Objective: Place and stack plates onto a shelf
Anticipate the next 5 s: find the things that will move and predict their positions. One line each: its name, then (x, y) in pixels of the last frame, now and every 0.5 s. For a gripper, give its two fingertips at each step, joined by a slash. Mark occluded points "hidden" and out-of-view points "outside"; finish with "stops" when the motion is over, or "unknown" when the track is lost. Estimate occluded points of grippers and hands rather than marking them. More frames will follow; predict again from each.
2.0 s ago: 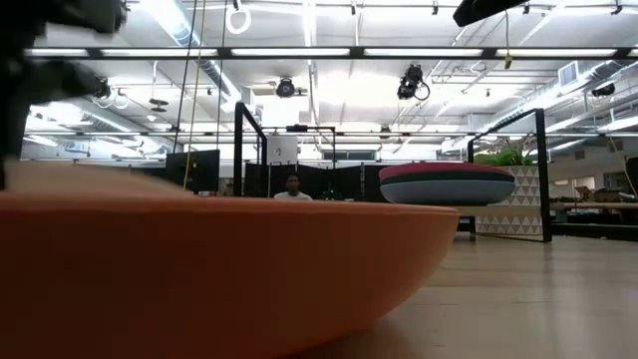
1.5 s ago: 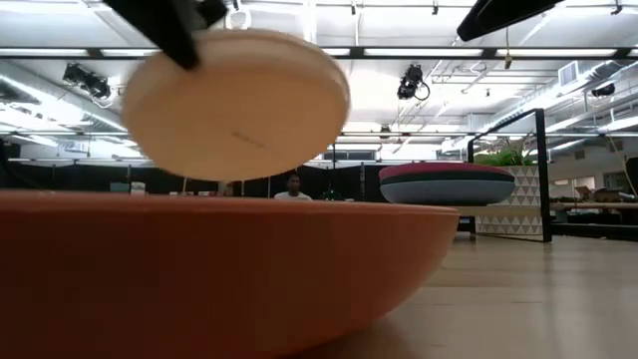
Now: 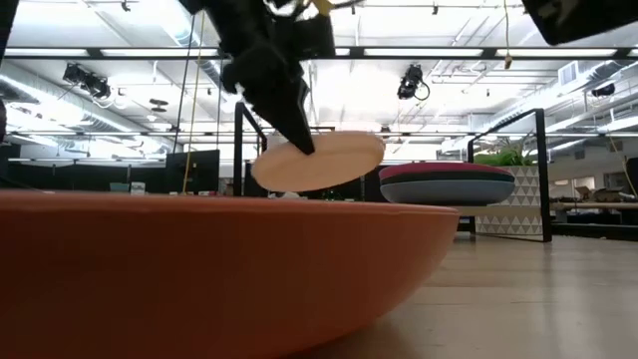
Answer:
peach plate: (318, 162) (311, 187) (310, 194) stops
robot's left gripper: (310, 152)/(310, 152) (306, 188)/(306, 189) (309, 192)/(308, 193) (309, 191)/(309, 192) (316, 182)/(315, 183) (328, 104)/(328, 105) (204, 68)/(197, 65) (126, 120)/(124, 119) (111, 194)/(112, 196) (119, 218)/(123, 221) (119, 227)/(120, 227)
robot's right gripper: (607, 18)/(561, 37) outside/(616, 25) outside/(630, 22) outside/(630, 21) outside/(630, 21) outside/(630, 21) outside/(592, 23) (598, 16)/(553, 34) (597, 16)/(552, 34) (598, 15)/(553, 33) (610, 12)/(561, 32)

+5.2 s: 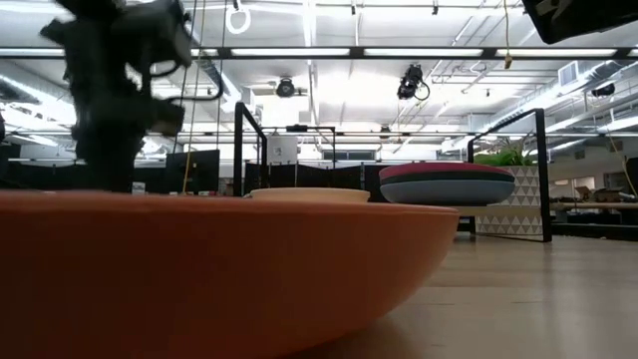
beige plate: hidden hidden hidden (297, 110) (312, 127) (319, 145) (315, 165) (310, 185) stops
robot's left gripper: (126, 205)/(127, 204) (80, 76)/(79, 74) outside (309, 60)/(309, 58) (334, 68)/(335, 67) (343, 129)/(344, 128) (335, 156)/(335, 156) (330, 156)/(336, 158) (330, 155)/(335, 157) (325, 71)/(329, 70) (259, 42)/(261, 42)
robot's right gripper: (610, 12)/(561, 32) (611, 14)/(562, 33) (611, 13)/(562, 32) (611, 14)/(562, 33) (612, 17)/(563, 35) (611, 14)/(562, 33) (612, 19)/(563, 37) (622, 18)/(570, 38) (622, 18)/(570, 38) outside/(600, 46) outside/(600, 34)

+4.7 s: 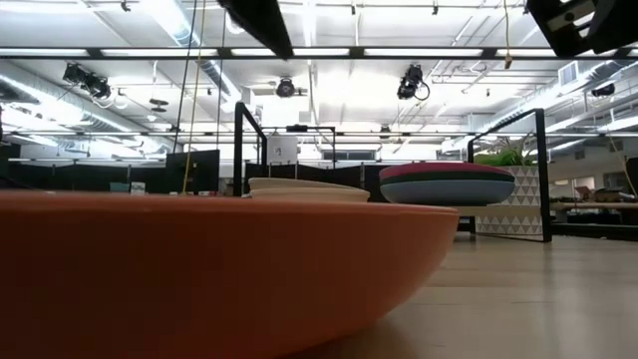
robot's left gripper: (287, 55)/(289, 54) (237, 59)/(239, 62) (207, 113)/(208, 113) (198, 175)/(198, 175) (206, 203)/(206, 203) (194, 230)/(195, 230) (119, 226)/(119, 226) (62, 196)/(62, 196) (102, 186)/(101, 185) (119, 206)/(112, 212) (117, 226)/(109, 235)
robot's right gripper: outside/(601, 47) outside/(600, 34) outside/(599, 30) outside/(596, 21) outside/(597, 21) outside/(602, 22) outside/(602, 22) outside/(602, 22) outside/(602, 16) outside/(601, 11) outside/(601, 10)

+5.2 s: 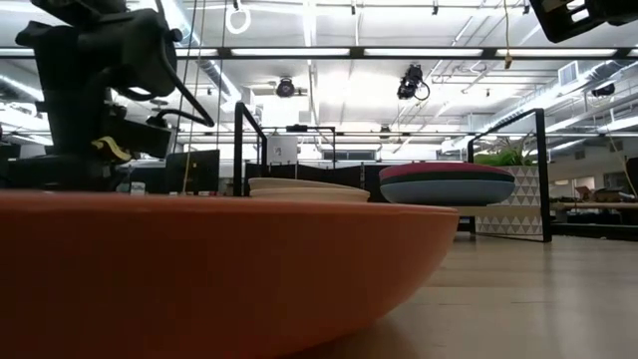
light brown plate: hidden (107, 194) (206, 124) (280, 106) (319, 134) (319, 157) (314, 178) (312, 186) stops
robot's left gripper: (109, 232)/(105, 236) (87, 178)/(86, 177) (134, 32)/(132, 28) (307, 22)/(306, 19) (341, 114)/(341, 114) (320, 149)/(320, 150) (310, 154)/(311, 157) (311, 152)/(314, 157) (301, 154)/(300, 144) (224, 115)/(205, 90) (61, 86)/(14, 32)
robot's right gripper: outside/(601, 11) outside/(600, 11) outside/(601, 11) outside/(601, 11) outside/(601, 14) outside/(601, 14) outside/(601, 14) outside/(601, 13) outside/(615, 11) outside/(595, 13) (551, 33)/(511, 41)

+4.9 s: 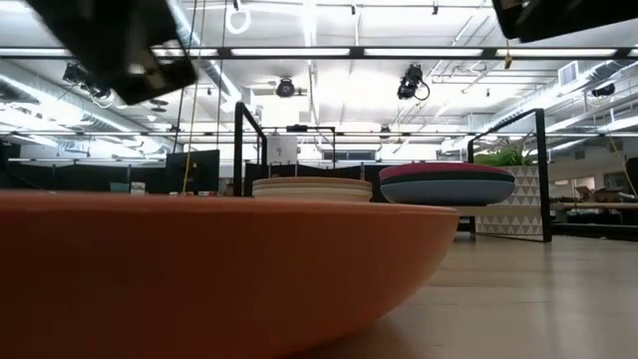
grey-green plate: hidden hidden hidden hidden hidden (85, 92) (204, 85) (323, 87) (322, 134) (314, 170) (310, 181)
robot's left gripper: (111, 86)/(71, 40) outside outside outside outside outside (214, 12)/(213, 10) (315, 79)/(315, 78) (319, 127)/(319, 127) (310, 164)/(311, 165) (327, 139)/(329, 141)
robot's right gripper: (570, 24)/(526, 35) (482, 57)/(456, 60) (440, 72)/(421, 74) (443, 71)/(422, 74) (446, 70)/(424, 74) (469, 65)/(443, 72) (503, 74)/(472, 88) outside/(608, 29) outside outside outside

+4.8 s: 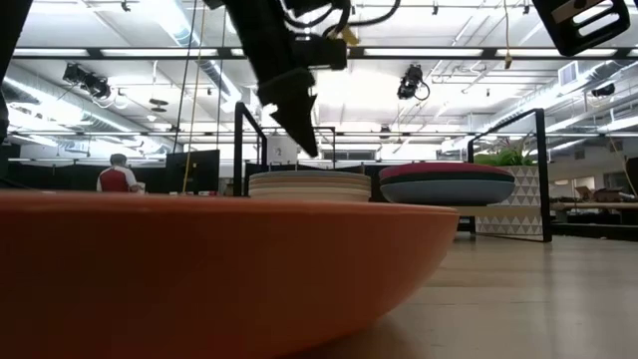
deep orange plate: (194, 271) (194, 271) (194, 271) (194, 271) (194, 271) (194, 271) (194, 271) (194, 271) (191, 271) (182, 269) (192, 244)
robot's left gripper: (313, 151)/(313, 154) (321, 147)/(322, 146) (271, 94)/(259, 79) (194, 116)/(180, 115) (174, 42)/(171, 41) (167, 46)/(166, 46) (92, 86)/(90, 86) (138, 67)/(136, 67) (144, 73)/(140, 72) stops
robot's right gripper: outside outside outside outside outside outside (322, 64)/(321, 74) (406, 101)/(367, 89) (491, 184)/(381, 129) (441, 237)/(385, 199) (407, 253)/(388, 239)

